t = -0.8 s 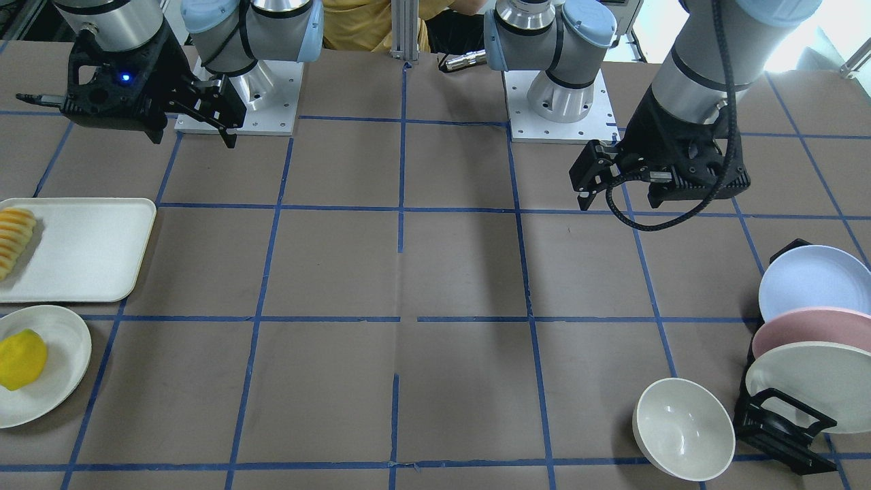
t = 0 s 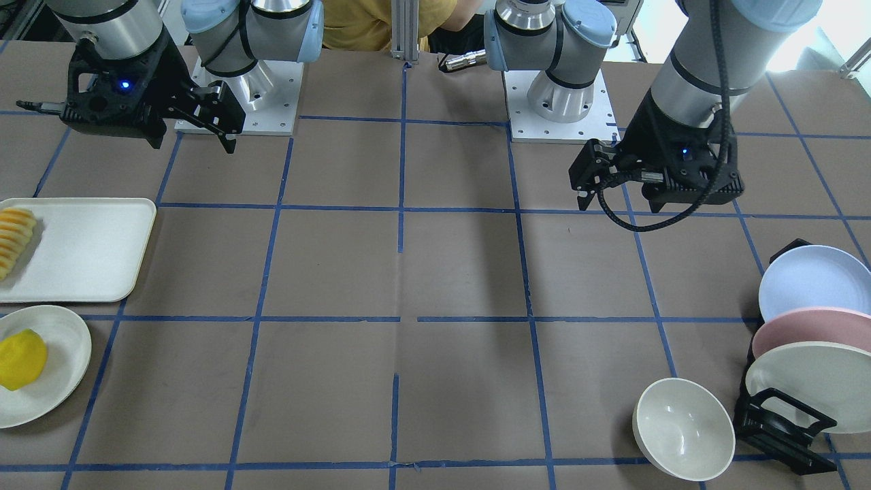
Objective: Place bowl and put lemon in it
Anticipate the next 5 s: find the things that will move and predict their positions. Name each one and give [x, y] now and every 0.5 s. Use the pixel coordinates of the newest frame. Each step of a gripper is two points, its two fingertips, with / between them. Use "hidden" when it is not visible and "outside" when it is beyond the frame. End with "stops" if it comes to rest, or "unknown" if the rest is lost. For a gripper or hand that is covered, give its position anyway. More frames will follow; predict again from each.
white bowl: [683, 429] [683, 429] [683, 429] [681, 429] [677, 429] [662, 420] [639, 404] [616, 389] [533, 366] [432, 342] [409, 329]
yellow lemon: [20, 359] [20, 359] [20, 359] [20, 359] [20, 359] [22, 360] [24, 361] [27, 362] [24, 358] [21, 353] [90, 341]
robot's left gripper: [649, 210]/[584, 208] [723, 289]/[664, 292] [754, 376]/[700, 378] [739, 414]/[689, 415] [720, 421]/[683, 419] [700, 421]/[700, 421] [692, 405]/[692, 405] [660, 392]/[660, 392] [538, 360]/[538, 360] [463, 342]/[463, 342] [443, 328]/[443, 328]
robot's right gripper: [231, 149]/[164, 144] [230, 148]/[163, 144] [175, 205]/[109, 199] [77, 291]/[11, 289] [42, 330]/outside [55, 350]/outside [66, 353]/[7, 359] [55, 351]/outside [54, 351]/outside [43, 344]/[2, 347] [87, 327]/[47, 327]

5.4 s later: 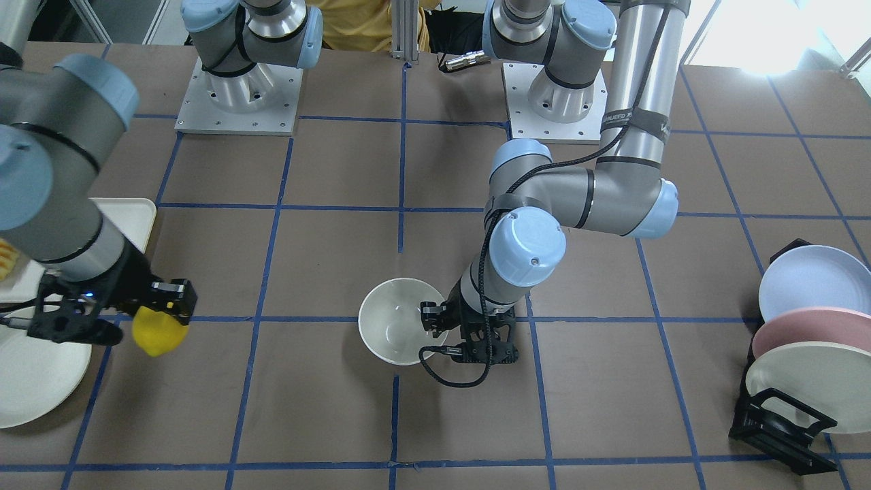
yellow lemon: [159, 329] [251, 324] [342, 320] [392, 319] [400, 322] [407, 326] stops
robot's left gripper: [457, 332]/[441, 331] [555, 308]/[501, 308] [645, 251]/[584, 243] [633, 200]/[571, 194] [627, 200]/[564, 194] [636, 195]/[571, 190] [633, 192]/[569, 187] stops
robot's right gripper: [184, 318]/[144, 315] [297, 310]/[259, 306] [379, 304]/[342, 304] [413, 303]/[379, 306] [415, 310]/[382, 312] [424, 313]/[391, 315] [423, 315]/[391, 317] [423, 315]/[373, 318] [386, 279]/[330, 279] [289, 213]/[227, 204] [249, 180]/[186, 167]

